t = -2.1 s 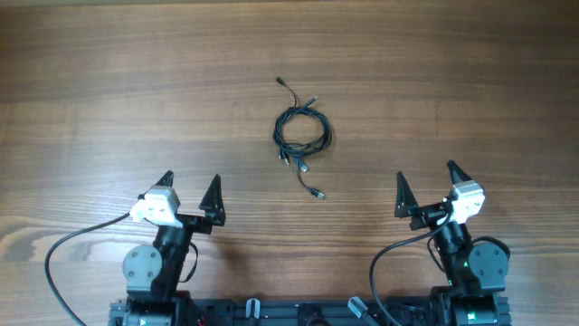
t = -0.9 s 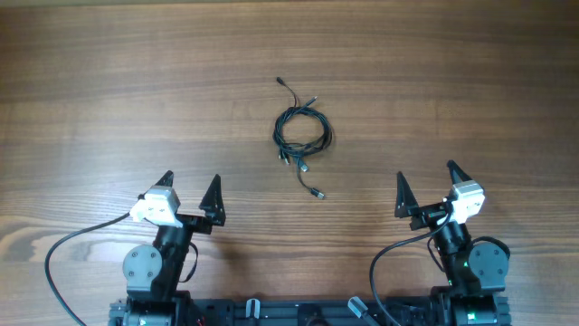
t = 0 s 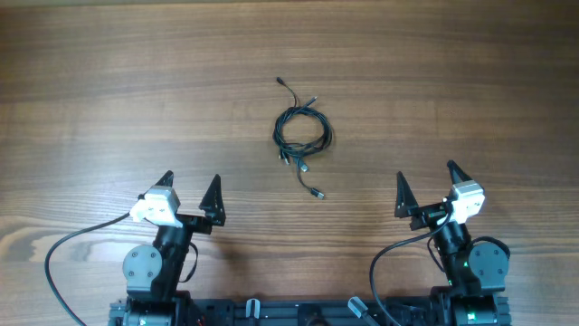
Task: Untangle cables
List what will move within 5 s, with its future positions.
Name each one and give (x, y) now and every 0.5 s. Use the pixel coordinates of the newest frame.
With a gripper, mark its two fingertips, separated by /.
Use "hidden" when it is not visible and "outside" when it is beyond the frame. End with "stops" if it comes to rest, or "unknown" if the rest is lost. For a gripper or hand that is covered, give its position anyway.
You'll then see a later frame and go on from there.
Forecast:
thick black cable: (302, 133) (302, 133) (302, 133) (302, 133) (302, 133) (302, 133) (302, 133) (302, 133) (302, 133) (307, 125) (303, 104)
thin black USB cable: (302, 137) (302, 137) (302, 137) (302, 137) (302, 137) (302, 137) (302, 137) (302, 137) (302, 137) (309, 129) (303, 109)
thin black cable: (301, 129) (301, 129) (301, 129) (301, 129) (301, 129) (301, 129) (301, 129) (301, 129) (301, 129) (306, 123) (301, 106)
robot's left gripper: (173, 172)/(217, 176) (173, 172)/(217, 176) (173, 172)/(217, 176) (173, 172)/(217, 176) (174, 172)/(217, 176) (182, 159)/(226, 168) (210, 105)/(251, 103) (246, 102)/(262, 98) (271, 121)/(284, 119) (280, 121)/(280, 121) (274, 99)/(274, 99)
robot's right gripper: (400, 173)/(448, 162) (400, 173)/(448, 162) (400, 173)/(448, 162) (401, 172)/(448, 162) (391, 178)/(433, 165) (384, 189)/(423, 168) (382, 142)/(418, 137) (373, 131)/(394, 138) (374, 131)/(396, 138) (376, 131)/(398, 138) (332, 128)/(354, 135)

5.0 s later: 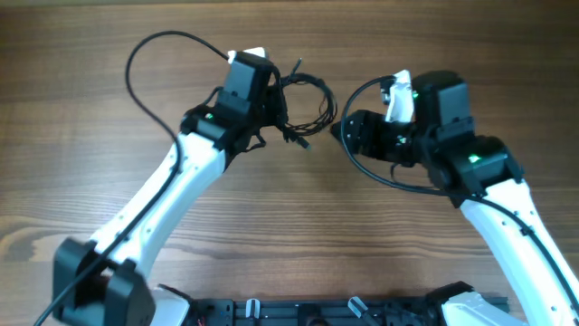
thick black cable: (303, 104) (298, 103) (293, 103) (293, 128) (285, 150) (293, 151) (310, 153) (327, 154) (344, 156) (340, 149) (341, 147)
thin black USB cable: (303, 109) (297, 110) (290, 111) (288, 125) (276, 154) (288, 158) (305, 161) (322, 164) (338, 168) (333, 160) (335, 158)
thin black cable: (301, 106) (296, 107) (290, 108) (290, 127) (279, 152) (289, 155) (306, 157) (323, 159) (340, 161) (336, 153) (337, 150)
robot's left gripper: (274, 99)/(274, 99) (274, 99)/(274, 99) (275, 101)/(276, 101) (235, 72)/(235, 72) (228, 101)/(236, 96) (249, 119)/(263, 119) (274, 127)/(288, 136) (304, 111)/(305, 111) (266, 104)/(267, 104) (291, 153)/(306, 158) (330, 161)/(338, 175)
robot's right gripper: (332, 128)/(354, 135) (302, 127)/(319, 140) (308, 136)/(309, 137) (312, 141)/(312, 141) (298, 142)/(299, 142) (303, 145)/(303, 144) (304, 147)/(305, 147) (311, 150)/(311, 150) (343, 146)/(344, 146) (342, 136)/(342, 136) (341, 135)/(342, 136)

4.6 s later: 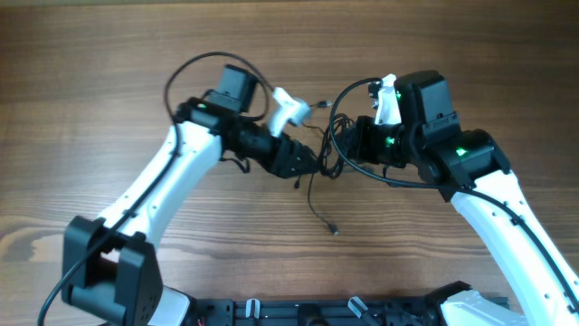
thick black cable: (338, 148) (342, 147) (345, 147) (347, 147) (361, 151) (375, 161) (373, 169) (351, 147) (345, 140) (352, 142) (354, 141)
thin black USB cable: (332, 158) (336, 158) (340, 157) (344, 156) (353, 160) (361, 168) (360, 172) (341, 154) (337, 148) (345, 150) (348, 149)
thin black cable: (335, 150) (338, 150) (342, 150) (345, 149) (357, 155) (368, 165) (367, 171) (346, 151) (340, 143) (347, 145) (350, 144)
robot's left gripper: (308, 159)/(319, 169) (331, 162)/(338, 176) (334, 165)/(339, 176) (340, 169)/(343, 175) (336, 164)/(336, 164) (305, 153)/(305, 153) (276, 142)/(278, 142) (286, 144)/(286, 144) (303, 122)/(315, 125) (328, 120)/(341, 122) (334, 123)/(342, 125)
robot's right gripper: (337, 139)/(337, 139) (345, 133)/(345, 134) (337, 135)/(337, 135) (338, 136)/(338, 136) (350, 126)/(350, 127) (371, 142)/(381, 148) (355, 158)/(371, 165) (339, 137)/(339, 137) stops

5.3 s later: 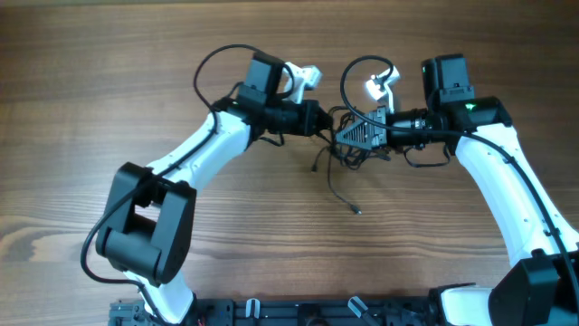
thick black cable: (355, 139) (316, 138) (281, 140) (274, 151) (276, 152) (279, 151) (278, 151) (273, 152) (257, 153) (252, 155) (251, 148)
thin black USB cable: (348, 147) (309, 147) (274, 149) (268, 159) (270, 161) (270, 162) (270, 162) (265, 162) (251, 162) (247, 163) (242, 153)
thin black cable: (350, 141) (310, 141) (274, 142) (265, 150) (264, 153) (265, 154) (265, 154) (262, 154) (251, 156) (246, 157) (241, 149)
robot's left gripper: (330, 122)/(330, 122) (263, 125)/(263, 125) (258, 136)/(258, 136) (244, 160)/(245, 160) (241, 160)/(249, 158) (283, 134)/(298, 136) (284, 151)/(293, 149) (290, 153)/(290, 153) (263, 136)/(263, 136) (251, 126)/(252, 126) (256, 116)/(256, 116)
robot's right gripper: (340, 139)/(340, 139) (366, 139)/(389, 149) (303, 139)/(321, 146) (277, 155)/(286, 161) (297, 153)/(309, 159) (349, 128)/(362, 137) (353, 137)/(366, 145) (353, 138)/(365, 145) (288, 134)/(300, 137) (278, 143)/(291, 152) (259, 164)/(268, 170)

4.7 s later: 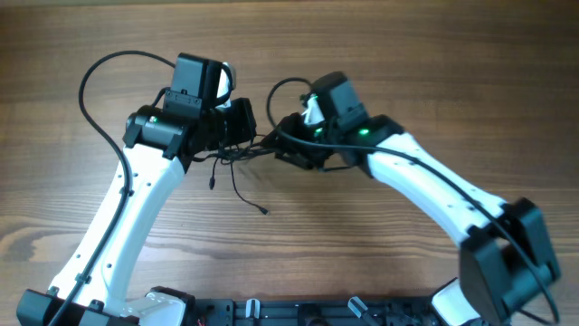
thick black cable: (248, 152) (253, 144) (262, 134) (294, 129) (337, 156) (332, 153) (333, 150) (329, 142) (292, 118) (251, 105) (208, 94)
thin black USB cable: (244, 160) (240, 147) (242, 133) (288, 126) (344, 154) (340, 151) (330, 152) (312, 154) (277, 143) (251, 137) (227, 131)
thin black cable: (242, 155) (239, 143) (242, 131) (299, 123) (344, 150) (340, 147) (331, 148) (313, 150) (278, 140) (246, 134) (214, 130)
robot's left gripper: (253, 123)/(253, 123) (200, 97)/(200, 97) (135, 118)/(135, 118) (168, 130)/(170, 129) (248, 131)/(270, 139) (322, 127)/(333, 142) (360, 119)/(364, 120) (322, 132)/(322, 132) (276, 108)/(276, 108) (264, 102)/(264, 102) (172, 100)/(172, 99)
robot's right gripper: (261, 145)/(275, 154) (284, 163)/(284, 163) (345, 141)/(345, 141) (393, 110)/(393, 110) (340, 116)/(340, 116) (338, 94)/(338, 94) (337, 96)/(337, 96) (424, 89)/(430, 96) (324, 117)/(345, 119) (289, 122)/(304, 129) (364, 126)/(364, 126)

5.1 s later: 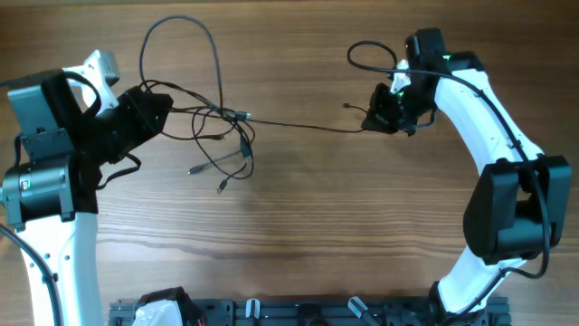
thick black cable: (199, 92) (233, 107) (237, 110) (315, 113) (389, 111) (396, 132) (372, 148) (347, 145) (350, 143) stops
thin black USB cable: (222, 129) (230, 136) (226, 136) (226, 138) (229, 139) (250, 138) (253, 143) (250, 155) (268, 173) (271, 177) (267, 182)
thin black cable: (208, 129) (228, 130) (226, 132) (223, 134) (222, 136) (244, 137) (250, 142) (247, 152) (266, 179) (269, 185) (265, 189)
robot's left gripper: (169, 100)/(169, 99) (212, 103)/(212, 103) (208, 104)/(208, 104) (170, 109)/(170, 109) (159, 114)/(159, 114) (193, 106)/(193, 106) (234, 91)/(235, 91) (235, 93)/(236, 93) (232, 95)/(234, 94) (284, 154)/(301, 160) (287, 181)/(298, 193)
robot's right gripper: (364, 126)/(365, 126) (268, 123)/(296, 109) (265, 114)/(265, 114) (464, 119)/(465, 120) (486, 115)/(486, 115) (433, 114)/(446, 119) (329, 104)/(352, 103) (298, 112)/(325, 108) (271, 133)/(289, 134) (346, 113)/(368, 122) (347, 120)/(370, 127)

